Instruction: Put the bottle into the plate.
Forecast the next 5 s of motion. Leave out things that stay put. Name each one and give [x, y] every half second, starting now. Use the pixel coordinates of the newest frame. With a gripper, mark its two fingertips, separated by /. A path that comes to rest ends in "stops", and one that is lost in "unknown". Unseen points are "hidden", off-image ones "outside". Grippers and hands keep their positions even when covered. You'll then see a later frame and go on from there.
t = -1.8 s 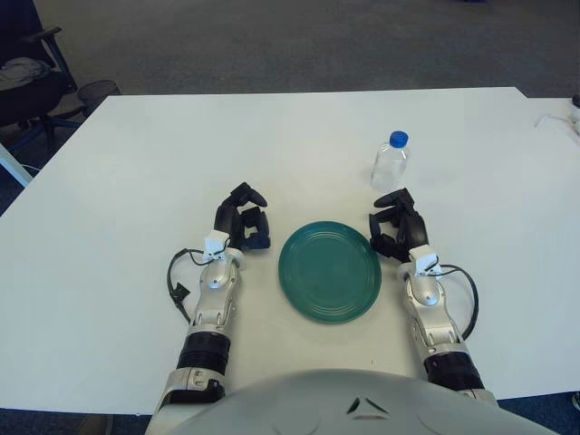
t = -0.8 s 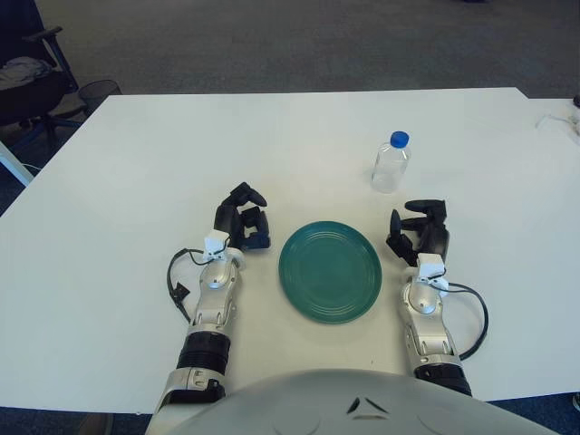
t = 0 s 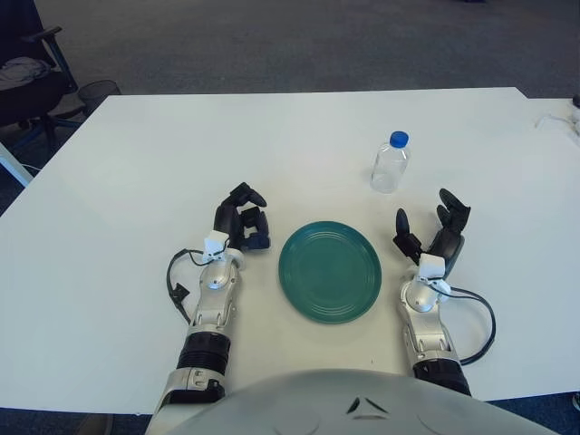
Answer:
clear plastic bottle with blue cap: [390, 164] [390, 164] [390, 164] [390, 164] [390, 164] [390, 164] [390, 164] [390, 164] [384, 159] [378, 156] [377, 156]
right gripper: [401, 209]/[441, 189] [391, 206]/[448, 186] [380, 198]/[436, 177] [370, 191]/[424, 168] [364, 186]/[414, 163] [362, 185]/[412, 164] [362, 184]/[412, 164] [361, 183]/[411, 163] [357, 169]/[405, 155] [353, 158]/[399, 148] [354, 157]/[398, 148]

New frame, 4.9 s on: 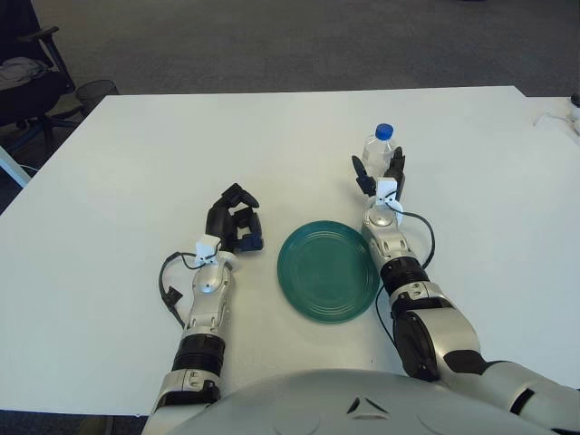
clear plastic bottle with blue cap: [377, 156] [377, 156] [377, 156] [376, 158] [375, 159] [372, 158] [371, 154] [371, 147] [371, 141] [369, 140] [364, 162]
right gripper: [353, 157]/[399, 148] [355, 156]/[396, 148] [357, 155]/[393, 149] [357, 158]/[390, 151] [356, 161]/[388, 152] [354, 161]/[385, 152] [353, 158]/[383, 147] [353, 152]/[382, 138] [353, 147]/[382, 130] [351, 149]/[377, 127] [349, 175]/[367, 147]

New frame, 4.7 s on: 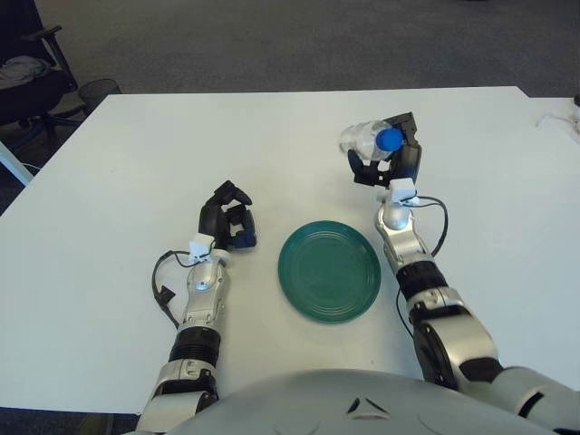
clear plastic bottle with blue cap: [369, 140] [362, 176] [354, 212] [347, 248] [348, 248] [348, 248] [349, 248] [346, 247] [340, 246] stops
right gripper: [350, 150]/[374, 127] [349, 192]/[362, 160] [349, 234]/[349, 193] [348, 275]/[336, 227] [348, 275]/[338, 227] [349, 274]/[339, 227] [349, 273]/[340, 226] [347, 271]/[337, 225] [344, 267]/[332, 226] [344, 261]/[329, 225] [344, 261]/[328, 227]

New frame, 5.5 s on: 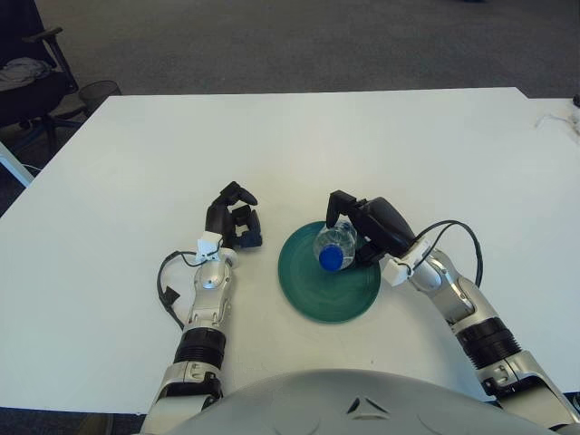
clear plastic bottle with blue cap: [336, 244] [323, 249] [310, 255] [303, 259] [304, 251] stops
green plate: [329, 272] [333, 270] [336, 267] stops
right gripper: [344, 261]/[328, 227] [344, 267]/[320, 224] [344, 274]/[313, 221] [344, 279]/[306, 217] [346, 277]/[308, 214] [347, 275]/[309, 212] [360, 255]/[325, 189] [374, 227]/[345, 152] [400, 208]/[380, 120] [395, 187]/[387, 114] [374, 188]/[368, 144]

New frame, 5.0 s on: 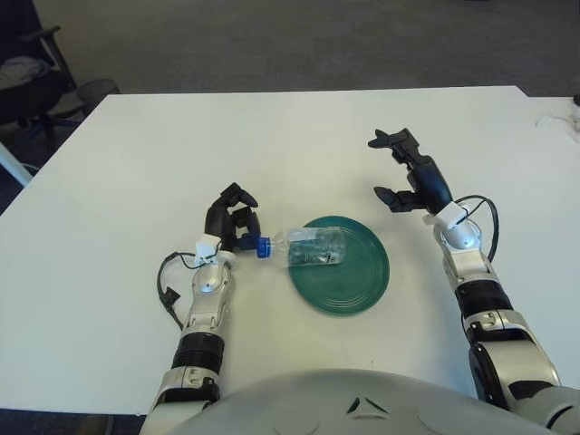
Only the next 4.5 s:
right gripper: [374, 188]/[368, 144] [353, 187]/[349, 158] [354, 188]/[353, 154] [354, 188]/[355, 153] [360, 187]/[366, 150] [366, 181]/[379, 148] [370, 179]/[386, 149] [370, 179]/[385, 152] [367, 179]/[381, 156] [365, 179]/[379, 159]

